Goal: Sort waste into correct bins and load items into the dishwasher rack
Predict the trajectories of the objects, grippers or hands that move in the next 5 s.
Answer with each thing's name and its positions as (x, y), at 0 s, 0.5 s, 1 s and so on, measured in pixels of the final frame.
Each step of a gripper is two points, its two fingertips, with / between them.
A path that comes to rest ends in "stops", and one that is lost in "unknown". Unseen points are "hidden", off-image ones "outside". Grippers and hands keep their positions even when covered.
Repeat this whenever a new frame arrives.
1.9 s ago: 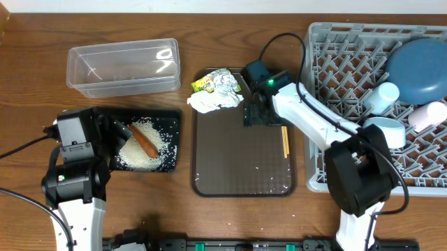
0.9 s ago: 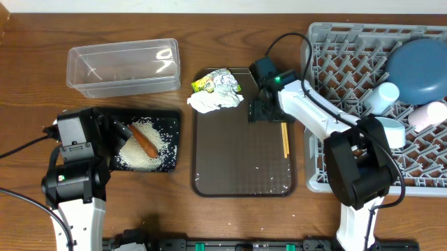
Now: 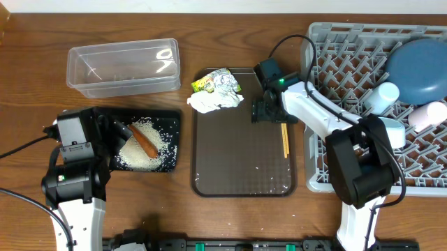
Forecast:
wooden chopstick: (283, 121) (281, 121) (280, 121) (274, 122) (269, 123) (263, 125) (296, 85) (332, 72) hidden hidden hidden
robot's right gripper: (258, 117)/(284, 118) (258, 119)/(284, 120) (258, 118)/(285, 118) (254, 118)/(280, 118) (256, 121)/(278, 120) (263, 123)/(263, 123) (299, 80)/(299, 80) (331, 71)/(331, 71) (323, 78)/(327, 79) (277, 89)/(292, 88) (265, 103)/(285, 102)

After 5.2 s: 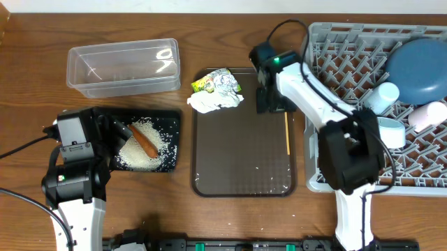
wooden chopstick: (286, 118) (286, 118) (282, 118) (277, 114) (295, 99) (329, 82) (321, 102) stops
robot's right gripper: (266, 112)/(285, 111) (266, 115)/(286, 114) (267, 117)/(286, 117) (275, 117)/(275, 117) (303, 79)/(303, 79) (328, 78)/(329, 78) (316, 87)/(334, 89) (311, 96)/(330, 98) (304, 153)/(345, 156) (358, 148)/(398, 169) (370, 148)/(406, 175)

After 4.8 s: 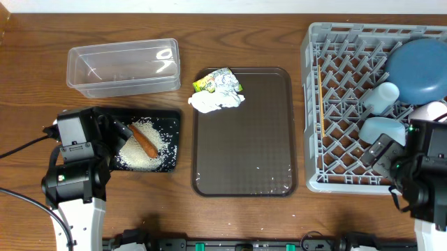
robot's left gripper: (88, 155)/(115, 126) (88, 155)/(115, 126) (129, 156)/(148, 127) (171, 132)/(194, 114) (184, 119)/(218, 109) (207, 114)/(239, 107) (208, 96)/(239, 93) (214, 89)/(245, 83) (214, 97)/(240, 89) (221, 99)/(242, 93) (221, 102)/(236, 98)
robot's right gripper: (376, 147)/(414, 174) (367, 147)/(403, 174) stops

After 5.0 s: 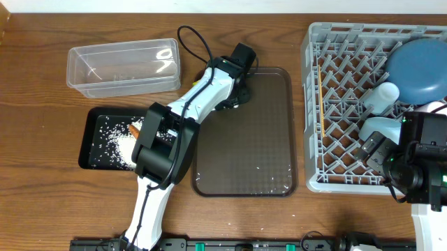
crumpled white napkin: (228, 98) (235, 107) hidden hidden hidden (149, 75) stops
yellow and silver foil wrapper: (217, 82) hidden (233, 98) (233, 98) (233, 98) (233, 98) (233, 98) (233, 98) (233, 98) (233, 98) (237, 97)
robot's left gripper: (222, 103)/(236, 98) (236, 109)/(237, 109) (245, 113)/(245, 112) (171, 47)/(172, 46) (122, 60)/(141, 43) (143, 69)/(165, 51) (184, 110)/(207, 96) (189, 110)/(209, 94) (192, 105)/(214, 93) (191, 107)/(211, 95) (200, 105)/(210, 99)

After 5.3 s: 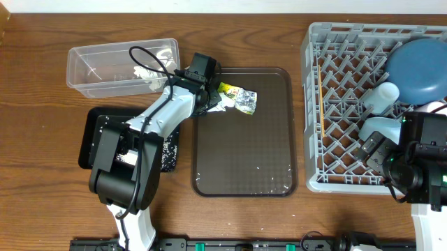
crumpled white napkin: (215, 102) (217, 105) hidden hidden hidden hidden hidden (140, 69) stops
yellow and silver foil wrapper: (238, 97) (237, 97) (237, 97) (237, 97) (237, 97) (237, 97) (237, 97) (237, 97) (237, 97) (239, 94) (246, 85)
robot's left gripper: (203, 103)/(207, 101) (203, 104)/(204, 104) (195, 76)/(196, 75) (153, 44)/(154, 44) (121, 68)/(139, 47) (155, 82)/(175, 60) (221, 101)/(248, 85) (228, 117)/(252, 100) (232, 109)/(253, 89) (243, 107)/(250, 100) (240, 89)/(241, 89)

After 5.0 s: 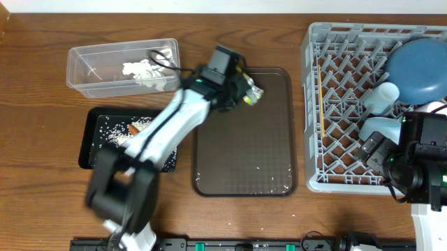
yellow and silver foil wrapper: (246, 85) (178, 54) (159, 58) (142, 64) (136, 66) stops
robot's left gripper: (240, 89)/(241, 89) (166, 54)/(167, 53) (125, 70)/(132, 53) (123, 78)/(135, 51) (103, 157)/(122, 126) (96, 217)/(121, 180) (96, 217)/(121, 179) (94, 227)/(118, 190) (96, 240)/(118, 205) (109, 248)/(132, 214) (107, 205)/(128, 180)

